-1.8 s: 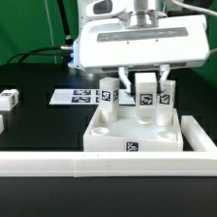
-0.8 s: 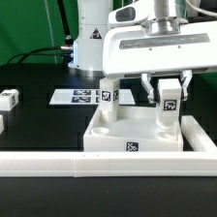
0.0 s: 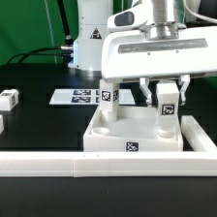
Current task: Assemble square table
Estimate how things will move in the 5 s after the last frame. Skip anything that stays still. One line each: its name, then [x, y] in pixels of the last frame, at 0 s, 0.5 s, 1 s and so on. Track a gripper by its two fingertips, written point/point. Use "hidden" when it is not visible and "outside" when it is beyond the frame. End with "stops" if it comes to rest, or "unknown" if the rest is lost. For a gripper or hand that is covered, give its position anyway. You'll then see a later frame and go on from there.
white table leg: [168, 108] [170, 112] [175, 112] [177, 111] [180, 110] [181, 110] [180, 108] stops
white square tabletop with two legs: [134, 128] [134, 128] [137, 129] [138, 129] [141, 128] [142, 127] [144, 125] stops
gripper: [157, 105]/[175, 104] [159, 109]/[177, 108] [165, 110]/[183, 109] [167, 109]/[185, 108] [168, 109]/[185, 108] [171, 109]/[188, 107] [171, 109]/[187, 108] [170, 110]/[187, 109] [162, 109]/[199, 106] [162, 95]/[200, 91] [162, 102]/[199, 97]

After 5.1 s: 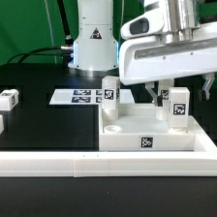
gripper: [162, 104]/[200, 99] [161, 106]/[197, 100] [166, 97]/[203, 95] [164, 98]/[202, 96] [160, 98]/[199, 96] [164, 100]/[195, 99] [170, 100]/[187, 100] [170, 100]/[187, 101] [173, 99]/[185, 102] [176, 99]/[183, 103] [172, 98]/[192, 105]

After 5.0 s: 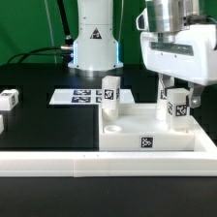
gripper: [172, 98]/[192, 105] [167, 99]/[199, 104] [162, 101]/[201, 102] [159, 104]/[196, 100] [168, 103]/[186, 101] [169, 103]/[186, 102] [171, 102]/[187, 103] [176, 101]/[186, 105] [167, 100]/[193, 106] [158, 103]/[195, 105] [159, 104]/[198, 103]

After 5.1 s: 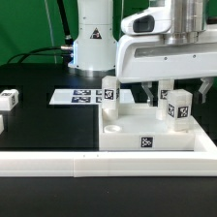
white table leg: [179, 110] [176, 110] [175, 111] [176, 111] [178, 111] stops
gripper: [158, 105]/[196, 102] [161, 106]/[186, 103] [166, 105]/[182, 103] [167, 105]/[184, 105] [173, 104]/[187, 106] [175, 103]/[186, 107] [165, 102]/[198, 107] [161, 104]/[200, 105] [161, 105]/[199, 102] [167, 105]/[192, 103] [171, 104]/[188, 103]

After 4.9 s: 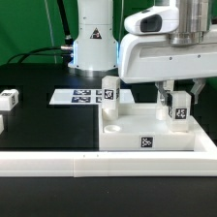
gripper: [171, 105]/[188, 103] [170, 104]/[187, 104] [172, 103]/[186, 106] [173, 102]/[184, 107] [169, 101]/[188, 109] [164, 100]/[197, 107] [161, 102]/[200, 105] [159, 107]/[196, 104] [162, 108]/[191, 104] [169, 106]/[185, 105] [169, 106]/[187, 107]

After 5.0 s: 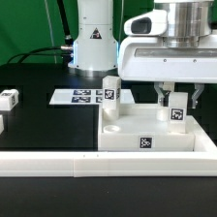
white table leg: [178, 112] [179, 112] [179, 112] [179, 112] [179, 112] [179, 112] [177, 113] [173, 113] [170, 113] [167, 114] [169, 113]
white square tabletop with two legs: [144, 125] [144, 125] [144, 125] [144, 125] [144, 125] [144, 125] [143, 125] [141, 125] [139, 124] stops
gripper: [169, 106]/[187, 107] [173, 105]/[188, 108] [175, 104]/[188, 108] [163, 102]/[197, 109] [160, 104]/[198, 107] [158, 107]/[194, 103] [159, 109]/[186, 102] [165, 107]/[180, 104] [166, 106]/[184, 106] [163, 105]/[180, 107] [158, 103]/[177, 108]

